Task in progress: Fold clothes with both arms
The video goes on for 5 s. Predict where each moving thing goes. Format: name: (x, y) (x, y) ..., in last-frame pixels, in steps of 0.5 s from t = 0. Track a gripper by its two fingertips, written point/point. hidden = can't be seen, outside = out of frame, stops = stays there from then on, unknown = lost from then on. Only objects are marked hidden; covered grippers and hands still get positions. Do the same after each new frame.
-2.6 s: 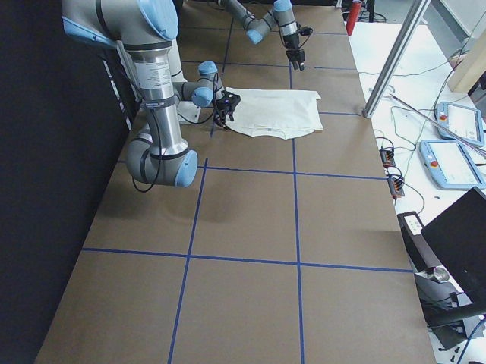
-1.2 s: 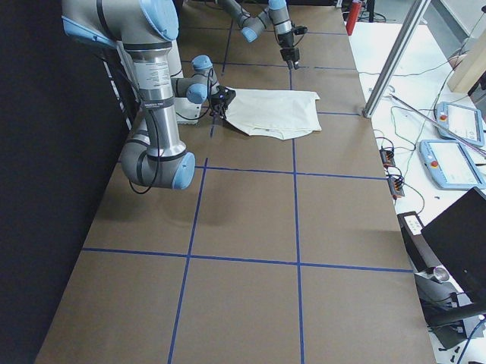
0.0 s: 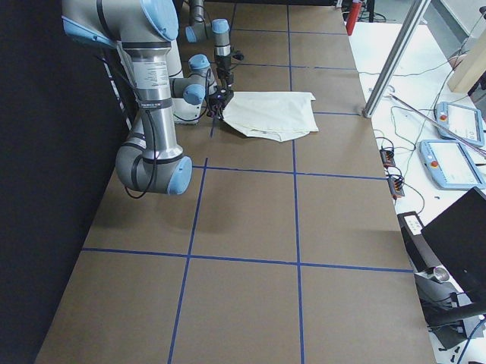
robot's left gripper: (224, 88)/(228, 91) (221, 91)/(225, 93) (221, 93)/(223, 94) (221, 91)/(221, 91) (219, 83)/(219, 83) (216, 79)/(216, 79) (238, 72)/(238, 72) (273, 74)/(273, 74) (285, 81)/(285, 81) (294, 84)/(295, 84) (291, 77)/(293, 78)
robot's right gripper: (222, 120)/(222, 120) (222, 119)/(222, 120) (222, 119)/(222, 119) (222, 119)/(222, 119) (219, 117)/(219, 117) (214, 108)/(214, 109) (231, 104)/(230, 105) (265, 111)/(265, 111) (279, 120)/(278, 121) (285, 129)/(284, 129) (286, 130)/(285, 130)

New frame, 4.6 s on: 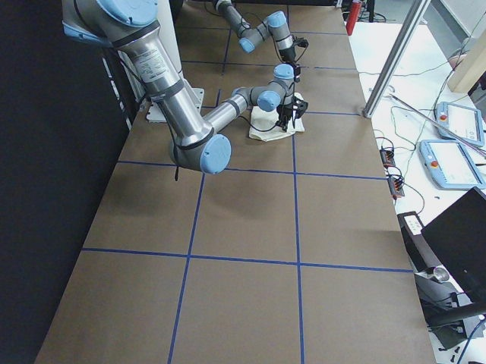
robot's left gripper: (296, 82)/(297, 82) (288, 79)/(290, 80) (276, 90)/(276, 90) (270, 94)/(270, 94) (256, 91)/(256, 91) (243, 89)/(243, 88) (255, 91)/(255, 91) (261, 101)/(261, 101) (258, 100)/(258, 100) (251, 97)/(251, 97) (249, 91)/(249, 91)
robot's right gripper: (285, 130)/(285, 130) (286, 130)/(286, 130) (286, 130)/(286, 130) (287, 129)/(286, 129) (286, 128)/(286, 128) (287, 128)/(287, 128) (288, 127)/(288, 128) (288, 127)/(288, 127) (289, 127)/(288, 127) (289, 127)/(288, 127) (293, 119)/(286, 129)

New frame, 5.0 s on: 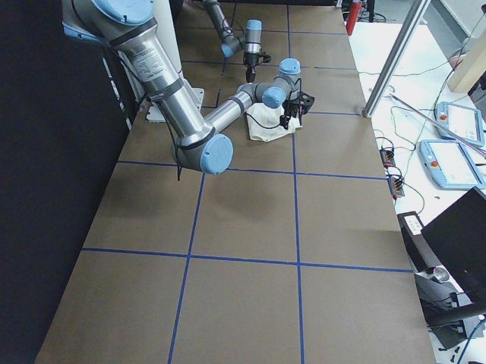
robot's left gripper: (249, 90)/(249, 90) (250, 76)/(250, 76) (258, 46)/(258, 46) (270, 12)/(270, 12) outside outside outside outside outside outside outside
robot's right gripper: (294, 118)/(286, 129) (294, 116)/(285, 130) (293, 142)/(288, 159) (288, 187)/(287, 209) (278, 213)/(278, 239) (275, 218)/(275, 243) stops

